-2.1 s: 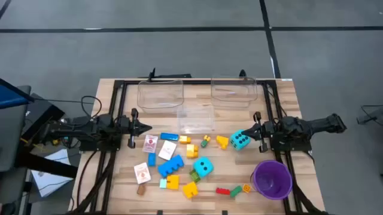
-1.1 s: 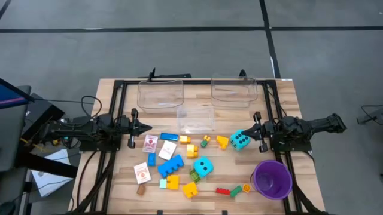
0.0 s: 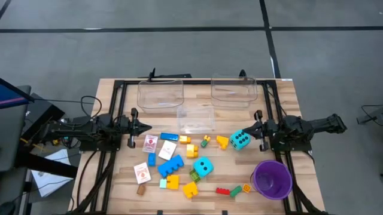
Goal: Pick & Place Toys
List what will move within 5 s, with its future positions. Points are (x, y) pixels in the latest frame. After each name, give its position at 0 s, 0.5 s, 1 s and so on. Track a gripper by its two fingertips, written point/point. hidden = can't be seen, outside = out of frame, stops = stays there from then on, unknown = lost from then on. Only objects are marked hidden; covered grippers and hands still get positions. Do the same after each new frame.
robot's left gripper: (152, 127)/(152, 127) (133, 114)/(133, 114) (117, 102)/(117, 106) (130, 83)/(139, 98) (132, 81)/(143, 97) (133, 81)/(143, 98) (142, 88)/(148, 105) (146, 101)/(148, 120) (146, 104)/(147, 123) stops
robot's right gripper: (243, 129)/(243, 129) (256, 119)/(256, 118) (254, 118)/(253, 109) (239, 121)/(241, 109) (238, 131)/(249, 122) (234, 139)/(248, 131) (235, 138)/(249, 129) (236, 140)/(249, 131) (234, 142)/(246, 134) (234, 141)/(246, 132) (235, 137)/(246, 129)

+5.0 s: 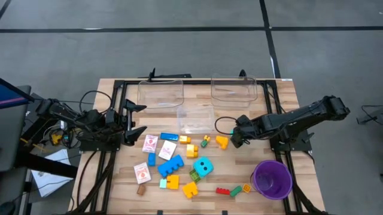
robot's left gripper: (147, 106)/(147, 126) (147, 107)/(147, 127) (146, 109)/(145, 129) (145, 111)/(142, 132) stops
robot's right gripper: (235, 137)/(246, 129) (235, 133)/(246, 123) (240, 127)/(255, 124) (234, 125)/(250, 125) (237, 126)/(253, 127) stops

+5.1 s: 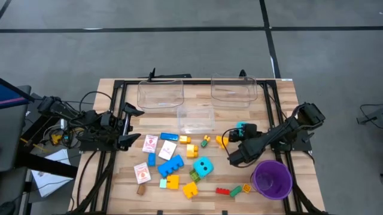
large turquoise die: (244, 131) (241, 120) (244, 99) (244, 85) hidden hidden (239, 93) stops
robot's left gripper: (144, 112)/(141, 134) (144, 113)/(141, 133) (144, 113)/(141, 134) (144, 113)/(141, 133) (145, 114)/(142, 134) (146, 114)/(143, 135) (146, 114)/(143, 135) (146, 114)/(143, 135) (147, 115)/(144, 135) (151, 116)/(148, 135) (161, 119)/(162, 138)
robot's right gripper: (238, 128)/(251, 129) (235, 117)/(248, 117) (238, 95)/(252, 95) (239, 82)/(253, 81) (237, 86)/(250, 85) (233, 85)/(248, 84) (234, 86)/(249, 84) (234, 85)/(249, 82) (224, 113)/(233, 101) (225, 132)/(229, 115) (225, 127)/(231, 110)

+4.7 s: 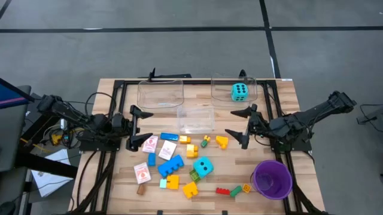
robot's left gripper: (154, 114)/(153, 133) (170, 128)/(174, 149) (193, 142)/(201, 162) (198, 151)/(207, 168) (201, 156)/(209, 172) (201, 157)/(208, 173) (202, 157)/(208, 173) (202, 155)/(206, 172) (199, 151)/(204, 168) stops

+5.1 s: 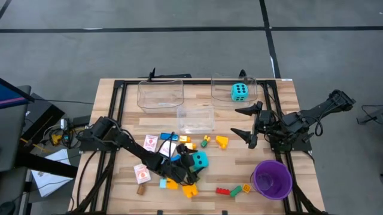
large turquoise die: (199, 161) (199, 161) (199, 161) (200, 160) (201, 157) (203, 154) stops
robot's left gripper: (198, 151)/(203, 167) (198, 152)/(203, 168) (196, 153)/(201, 169) (198, 150)/(203, 165) (201, 147)/(201, 161) (203, 144)/(201, 157) (205, 145)/(201, 159) (204, 144)/(200, 158) (202, 144)/(198, 157) stops
robot's right gripper: (231, 129)/(235, 111) (231, 129)/(235, 111) (231, 129)/(235, 110) (231, 131)/(234, 111) (224, 155)/(222, 135) (220, 163)/(217, 143) (209, 168)/(204, 148) (206, 166)/(201, 147) stops

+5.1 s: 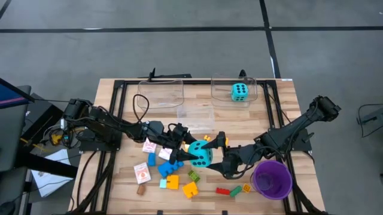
large turquoise die: (200, 153) (200, 153) (200, 153) (214, 122) (224, 89) (226, 83) (223, 88) stops
robot's left gripper: (202, 147)/(197, 159) (202, 146)/(197, 160) (201, 141)/(196, 155) (183, 135)/(177, 152) (180, 133)/(178, 150) (179, 126)/(180, 144) (180, 126)/(180, 144) (179, 126)/(179, 144) (178, 131)/(178, 148) (176, 143)/(173, 161) (175, 147)/(170, 166)
robot's right gripper: (205, 165)/(201, 147) (205, 164)/(201, 147) (206, 162)/(203, 148) (213, 127)/(218, 114) (221, 89)/(230, 80) (222, 83)/(233, 79) (220, 87)/(231, 84) (218, 85)/(232, 81) (211, 92)/(224, 85) (211, 130)/(218, 114) (215, 135)/(221, 117)

